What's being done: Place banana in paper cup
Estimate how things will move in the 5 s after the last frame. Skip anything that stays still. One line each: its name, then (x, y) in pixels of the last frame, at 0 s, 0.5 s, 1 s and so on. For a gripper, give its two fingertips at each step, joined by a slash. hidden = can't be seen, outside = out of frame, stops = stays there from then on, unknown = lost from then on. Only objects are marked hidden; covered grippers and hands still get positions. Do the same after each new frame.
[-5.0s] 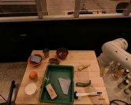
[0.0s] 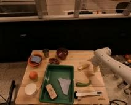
robot's right gripper: (95, 72)/(88, 62) (94, 73)/(88, 62) (94, 73)/(87, 63) (93, 74)/(87, 63) (93, 74)/(87, 63) (91, 74)/(84, 64) (88, 72)/(85, 66) (87, 69)/(87, 68) (87, 69)/(86, 68) (87, 69)/(86, 68) (87, 67)/(87, 66)

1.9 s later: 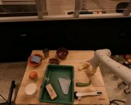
yellow banana: (84, 67) (84, 67) (84, 68) (84, 68) (84, 68) (83, 68) (83, 67) (82, 67) (81, 67) (81, 67) (80, 66)
robot's right gripper: (93, 74)/(87, 63) (91, 74)/(84, 64) (89, 73)/(84, 65) (87, 69)/(86, 68) (87, 69)/(86, 68) (87, 69)/(86, 68) (87, 67)/(87, 67) (87, 66)/(87, 65) (89, 66)/(88, 66) (89, 65)/(88, 65) (88, 65)/(88, 64)

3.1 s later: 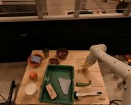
yellow banana: (83, 67) (82, 67) (81, 67) (81, 67) (80, 66) (79, 66) (78, 66) (78, 66) (77, 66) (76, 65) (76, 65)
robot's right gripper: (87, 67)/(87, 66) (87, 65)/(87, 65) (89, 66)/(88, 65) (89, 66)/(88, 65) (88, 65)/(88, 64) (87, 65)/(86, 64) (86, 65)/(84, 64) (83, 64)/(81, 63) (82, 64)/(80, 63) (80, 64)/(78, 63) (79, 64)/(77, 64)

